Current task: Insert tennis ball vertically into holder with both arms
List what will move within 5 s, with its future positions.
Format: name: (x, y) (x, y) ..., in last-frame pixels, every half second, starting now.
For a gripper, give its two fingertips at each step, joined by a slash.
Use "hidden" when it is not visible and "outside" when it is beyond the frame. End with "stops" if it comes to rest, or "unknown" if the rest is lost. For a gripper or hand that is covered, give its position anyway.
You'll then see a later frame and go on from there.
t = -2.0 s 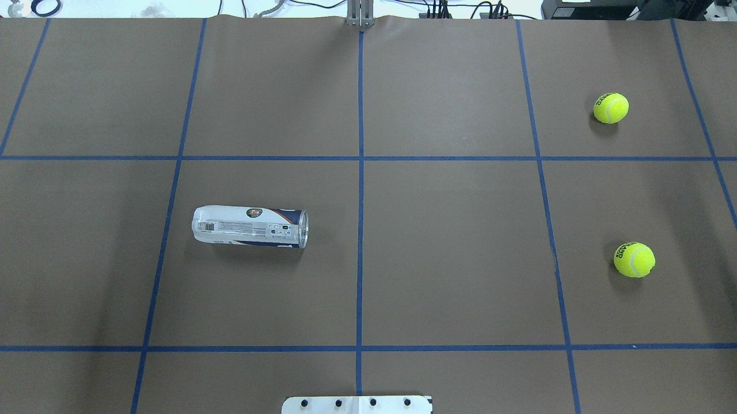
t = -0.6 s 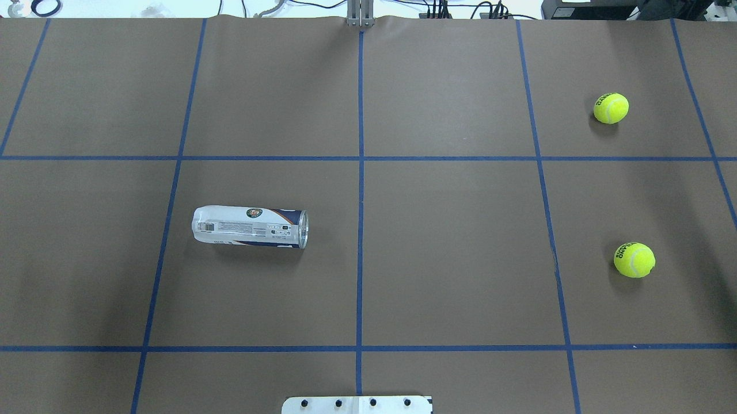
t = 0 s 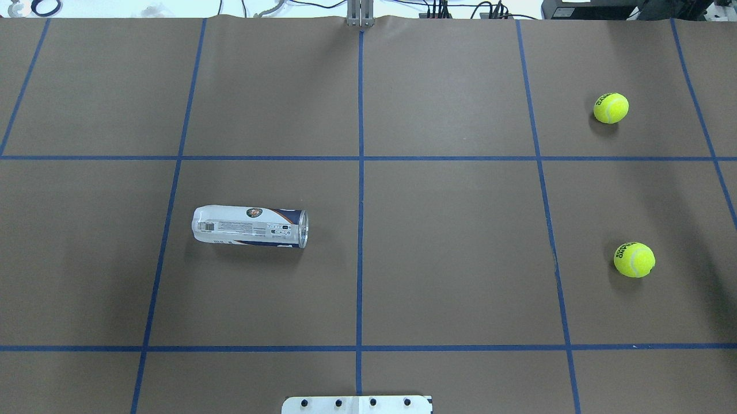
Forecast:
robot's left gripper: outside outside (76, 52)/(99, 87) (195, 85)/(208, 124) (256, 128)/(261, 170) (267, 147)/(269, 191) (287, 186)/(287, 231) (295, 201)/(293, 246) (297, 207)/(295, 250) (300, 207)/(299, 249) (302, 210)/(301, 246)

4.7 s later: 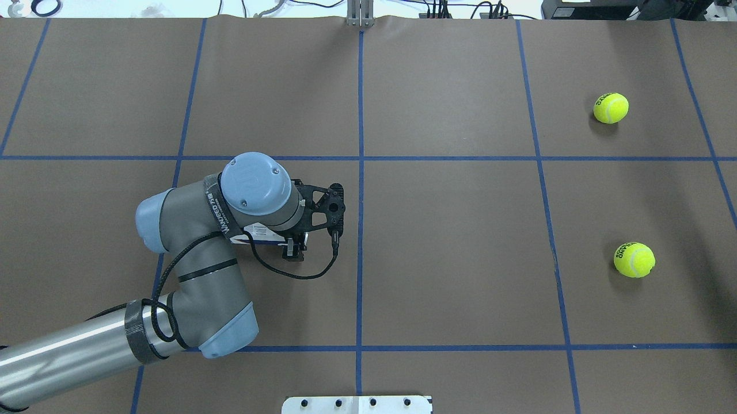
white tennis ball can: (251, 225) (254, 223) (285, 208) (327, 187) (377, 160) (387, 145) (381, 136) (363, 151) (371, 160) stops
robot's left gripper: (301, 208)/(300, 248) (302, 209)/(301, 244) (324, 193)/(323, 233) (373, 159)/(380, 203) (398, 119)/(417, 162) (388, 88)/(412, 123) (364, 99)/(385, 131) (352, 112)/(372, 143) (365, 120)/(385, 152) stops
robot's right gripper: outside outside outside outside outside outside outside outside outside (717, 120)/outside (677, 146)/(719, 148)

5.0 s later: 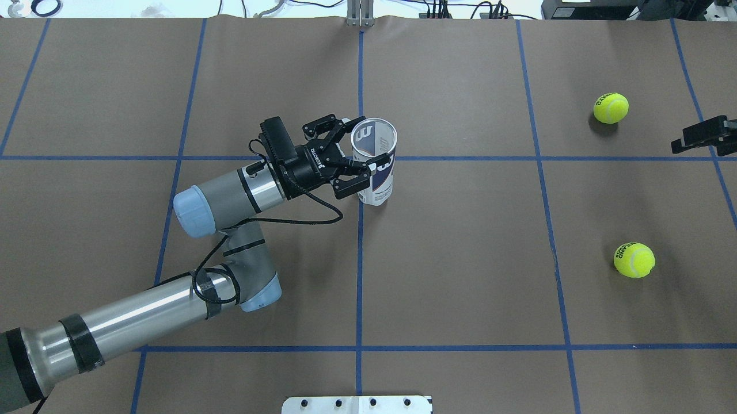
yellow tennis ball: (633, 260) (633, 260) (633, 260) (633, 260) (633, 260) (633, 260) (629, 256) (587, 196) (506, 133) (428, 90) (382, 105)
robot's right gripper: (675, 147)/(717, 149) (627, 182)/(671, 185) (622, 229)/(667, 230) (611, 248)/(656, 248) (614, 253)/(658, 252) (615, 255)/(656, 253) (611, 253)/(641, 252) (572, 190)/(602, 194) (490, 111)/(527, 122) (405, 76)/(444, 94) (366, 96)/(404, 112)

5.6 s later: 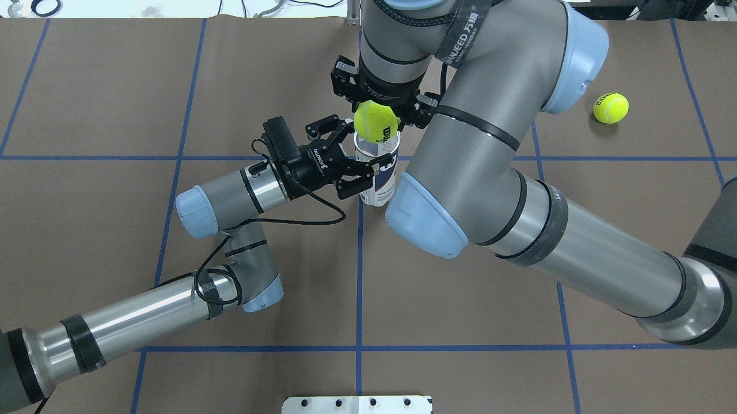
yellow tennis ball: (377, 120) (377, 151) (378, 182) (380, 192) stops
robot's left gripper: (369, 122)/(390, 155) (369, 122)/(390, 155) (369, 122)/(389, 156) (371, 127)/(391, 161) (369, 129)/(391, 167) (368, 130)/(391, 169) (371, 130)/(394, 169) (372, 133)/(394, 173) stops
robot's right gripper: (361, 109)/(401, 124) (354, 105)/(407, 125) (363, 81)/(418, 103) (400, 52)/(456, 75) (433, 42)/(490, 62) (463, 35)/(520, 52) (496, 31)/(552, 45) (539, 50)/(594, 55) (588, 75)/(635, 72) (606, 84)/(645, 79) (613, 94)/(649, 88)

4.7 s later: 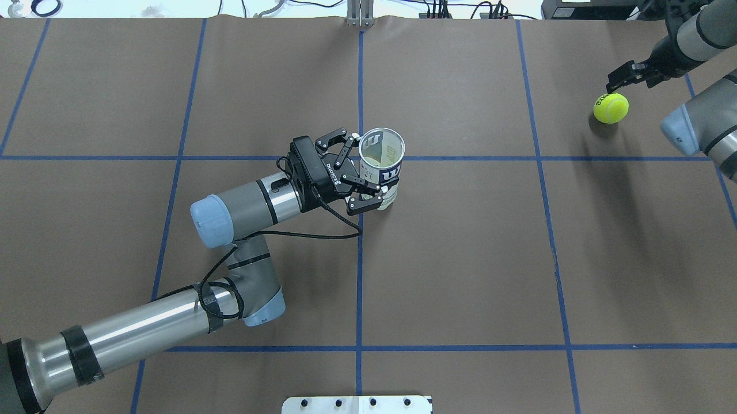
yellow tennis ball: (610, 108) (610, 108) (610, 108) (611, 108) (609, 108) (552, 89) (470, 112) (394, 135) (382, 148) (383, 172) (383, 176)
robot's right gripper: (610, 90)/(647, 84) (611, 96)/(647, 91) (599, 104)/(635, 100) (597, 111)/(625, 108) (582, 100)/(608, 99) (538, 86)/(567, 90) (451, 107)/(485, 118) (377, 127)/(413, 142) (365, 131)/(402, 147) (360, 125)/(412, 146) (362, 124)/(415, 145)

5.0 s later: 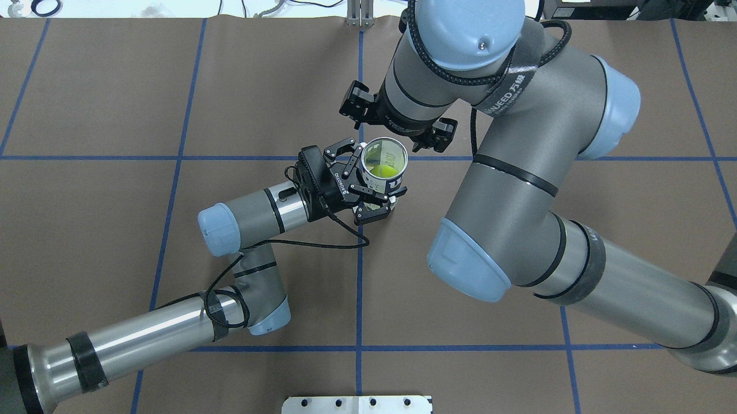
robot's left gripper: (382, 147)/(404, 188) (382, 144)/(404, 184) (384, 138)/(407, 179) (391, 126)/(415, 170) (379, 104)/(404, 149) (323, 74)/(348, 116) (231, 54)/(259, 90) (126, 57)/(157, 88) (31, 52)/(68, 83) outside outside
robot's right gripper: (363, 124)/(415, 144) (394, 98)/(449, 115) (499, 54)/(554, 62) (555, 34)/(610, 37) (645, 36)/(696, 33) outside outside outside stops

